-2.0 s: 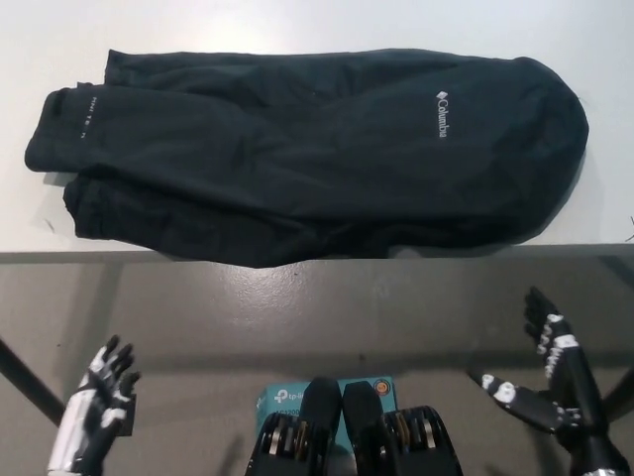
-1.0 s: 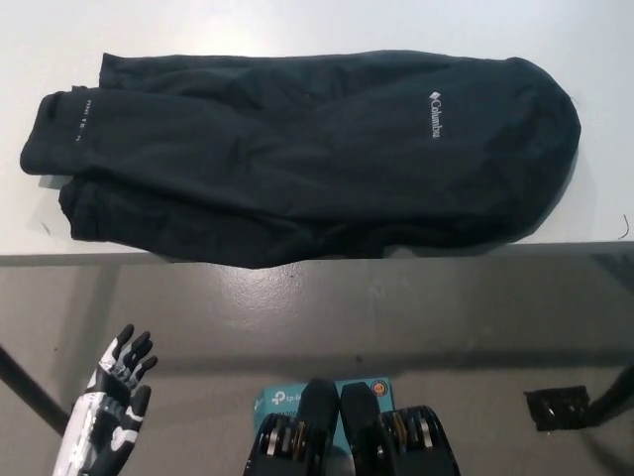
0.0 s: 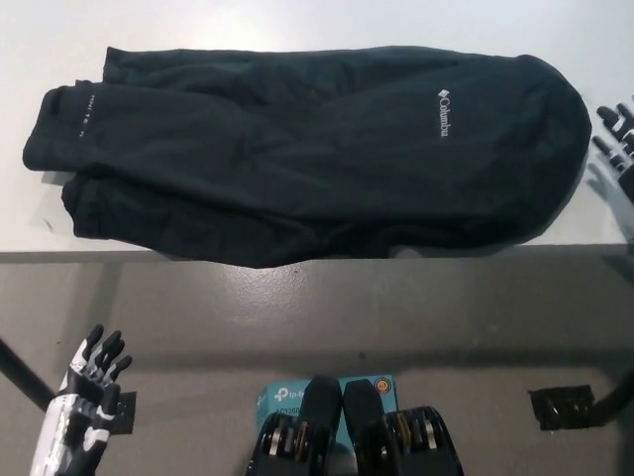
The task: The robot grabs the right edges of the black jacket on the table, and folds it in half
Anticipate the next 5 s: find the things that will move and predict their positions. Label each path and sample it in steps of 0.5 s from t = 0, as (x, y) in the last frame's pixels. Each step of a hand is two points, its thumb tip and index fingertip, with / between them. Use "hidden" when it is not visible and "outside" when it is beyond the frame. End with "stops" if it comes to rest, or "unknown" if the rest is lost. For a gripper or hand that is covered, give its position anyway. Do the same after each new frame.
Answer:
black jacket: (313, 154) (313, 154) (313, 154) (313, 154) (313, 154) (313, 154) (309, 153) (299, 154) (279, 154) (305, 146) (357, 134)
left robot hand: (114, 385)/(100, 325) (106, 391)/(91, 331) (102, 390)/(88, 329) (99, 391)/(86, 329) (98, 391)/(85, 328) (92, 387)/(79, 323) (91, 387)/(77, 322) (84, 383)/(69, 319) (84, 383)/(67, 318) (82, 374)/(73, 313) (96, 358)/(90, 303)
right robot hand: (619, 105)/(594, 139) (592, 115)/(562, 171) (588, 117)/(559, 173) (630, 115)/(604, 149) (606, 153)/(564, 190) (587, 139)/(555, 180) (559, 125)/(548, 162) (514, 148)/(515, 169) (479, 145)/(480, 164) (518, 98)/(520, 119) (594, 31)/(595, 56)

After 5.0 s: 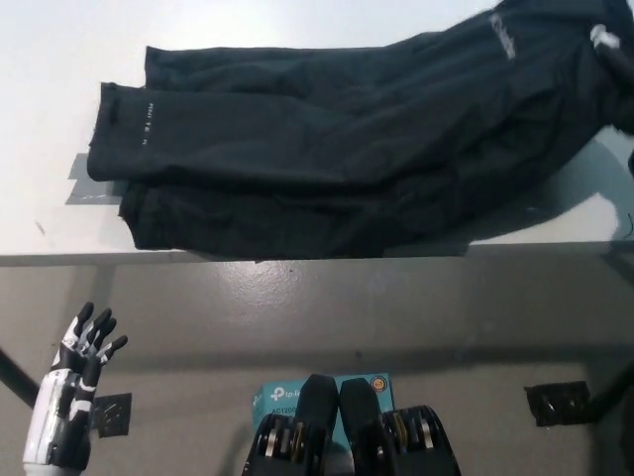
black jacket: (357, 134) (329, 136) (283, 134) (256, 134) (254, 138) stops
left robot hand: (96, 358)/(90, 303) (99, 362)/(95, 309) (110, 368)/(105, 316) (158, 400)/(157, 342) (171, 403)/(173, 344) (177, 399)/(181, 340) (184, 389)/(193, 331) (193, 361)/(197, 303) (188, 318)/(186, 263) (181, 312)/(181, 261) (177, 308)/(171, 259)
right robot hand: (594, 31)/(595, 56) outside (260, 12)/(263, 4) (144, 79)/(137, 36) (156, 116)/(135, 56) (174, 177)/(134, 85) (222, 177)/(156, 95) outside outside (432, 257)/(455, 66) (448, 373)/(503, 259)

